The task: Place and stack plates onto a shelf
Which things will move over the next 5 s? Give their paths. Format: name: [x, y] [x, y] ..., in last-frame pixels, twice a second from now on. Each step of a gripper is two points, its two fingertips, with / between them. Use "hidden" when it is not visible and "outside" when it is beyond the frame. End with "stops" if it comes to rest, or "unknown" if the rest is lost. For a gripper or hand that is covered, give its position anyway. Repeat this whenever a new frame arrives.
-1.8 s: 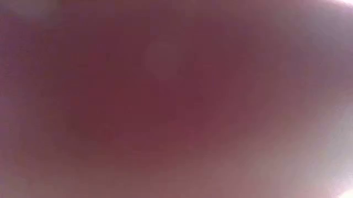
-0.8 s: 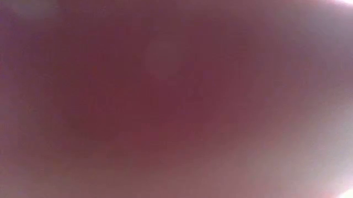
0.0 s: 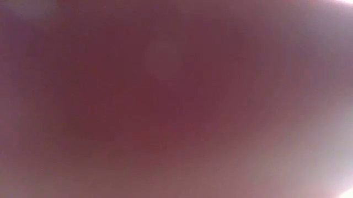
robot's right gripper: [268, 43]/[264, 51] [267, 33]/[264, 39] [264, 38]/[263, 44] [262, 24]/[261, 29] [257, 39]/[256, 44] [248, 48]/[246, 52] [243, 51]/[240, 55] [246, 39]/[240, 45] [248, 21]/[233, 29] [283, 55]/[251, 49] [296, 111]/[259, 89]

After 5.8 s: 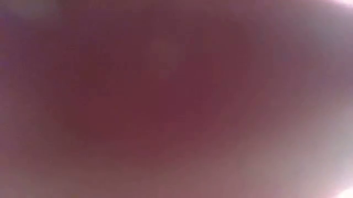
pink plate: [176, 99] [176, 99] [174, 102] [141, 51] [176, 3] [190, 22] [199, 67] [210, 74] stops
robot's right gripper: [262, 57]/[240, 44] [317, 93]/[272, 78] [298, 148]/[257, 128] [241, 70]/[240, 70] outside [198, 23]/[198, 23] [204, 71]/[204, 71] [214, 77]/[213, 76] [203, 66]/[202, 64] [231, 7]/[230, 8] [256, 23]/[254, 25]

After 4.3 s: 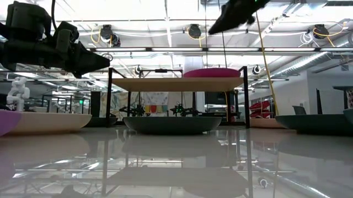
cream plate: [40, 123] [40, 123] [40, 123] [40, 123] [40, 123] [40, 123] [40, 123] [40, 123] [40, 115] [42, 112] [43, 117]
robot's left gripper: [110, 64]/[110, 61] [110, 64]/[110, 61] [111, 57]/[111, 54] [111, 48]/[110, 44] [123, 19]/[123, 16] [100, 62]/[101, 62] [78, 98]/[79, 100] [83, 107]/[84, 106] [73, 117]/[73, 117] [68, 124]/[68, 124] [91, 110]/[88, 111]
robot's right gripper: [211, 30]/[211, 30] [255, 16]/[253, 18] [258, 31]/[255, 32] [258, 29]/[255, 31] [258, 24]/[255, 26] stops

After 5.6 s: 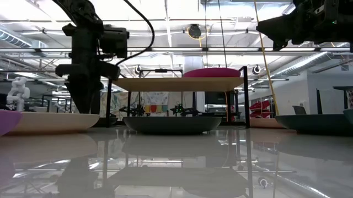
pink plate: [212, 74] [212, 74] [212, 74] [212, 74] [212, 74] [209, 73] [205, 73] [202, 73] stops
cream plate: [45, 123] [56, 123] [112, 64] [180, 24] [207, 41] [207, 57] [204, 63] [202, 69] stops
robot's left gripper: [86, 115]/[83, 115] [85, 121]/[84, 121] [102, 82]/[102, 82] [174, 19]/[174, 19] [189, 46]/[189, 46] [183, 70]/[183, 70] [181, 71]/[183, 69] [185, 40]/[188, 37] outside outside [162, 6]/[164, 1]
robot's right gripper: [258, 24]/[255, 27] [258, 24]/[255, 27] [258, 23]/[255, 26] outside/[261, 2] outside/[262, 0] outside/[261, 2] [263, 0]/[261, 3] [259, 19]/[257, 21] [260, 39]/[258, 42] [267, 73]/[266, 74] [266, 106]/[267, 105]

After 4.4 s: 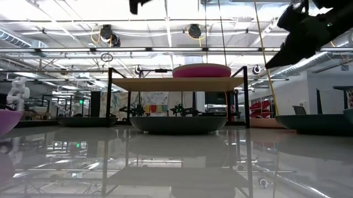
peach plate: [271, 123] [271, 123] [271, 123] [271, 123] [272, 122] [274, 94] [234, 38] [200, 47] [201, 58] [202, 62] [203, 65]
dark teal plate: [323, 124] [323, 124] [323, 124] [323, 124] [316, 124] stops
robot's left gripper: outside [162, 7]/[164, 1] [162, 8]/[164, 3] [163, 9]/[165, 3] [162, 7]/[164, 2] [162, 8]/[164, 4] [162, 9]/[164, 5] [161, 15]/[163, 11] [161, 16]/[163, 12] [160, 17]/[163, 12] [161, 23]/[164, 18]
robot's right gripper: [266, 68]/[265, 69] [265, 100]/[266, 100] [260, 116]/[261, 114] [268, 124]/[272, 119] [273, 123]/[273, 123] [260, 86]/[260, 86] [229, 19]/[229, 19] [197, 41]/[197, 41] [198, 56]/[198, 56] [200, 52]/[201, 52] [230, 7]/[230, 9]

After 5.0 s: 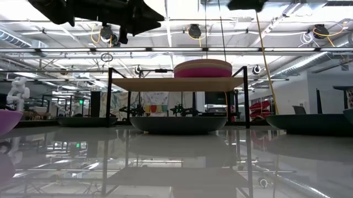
dark gray plate: [87, 122] [87, 122] [87, 122] [87, 122] [87, 121] [88, 117] [78, 116] [72, 94] [104, 46] [159, 34] [206, 34]
robot's left gripper: [161, 23]/[164, 18] [147, 46]/[152, 43] [102, 76]/[108, 76] [79, 109]/[86, 110] [79, 111]/[85, 113] [73, 121]/[76, 125] [75, 123]/[77, 127] [80, 108]/[80, 108] [110, 47]/[110, 47] [180, 8]/[180, 8] [202, 40]/[202, 40]
robot's right gripper: [230, 7]/[230, 9] [249, 21]/[248, 24] [254, 33]/[252, 36] [254, 33]/[253, 35] [253, 29]/[252, 32] [253, 29]/[252, 31] [253, 30]/[252, 33] [254, 31]/[252, 34] [253, 30]/[252, 32] [252, 21]/[250, 24] [257, 11]/[256, 14]

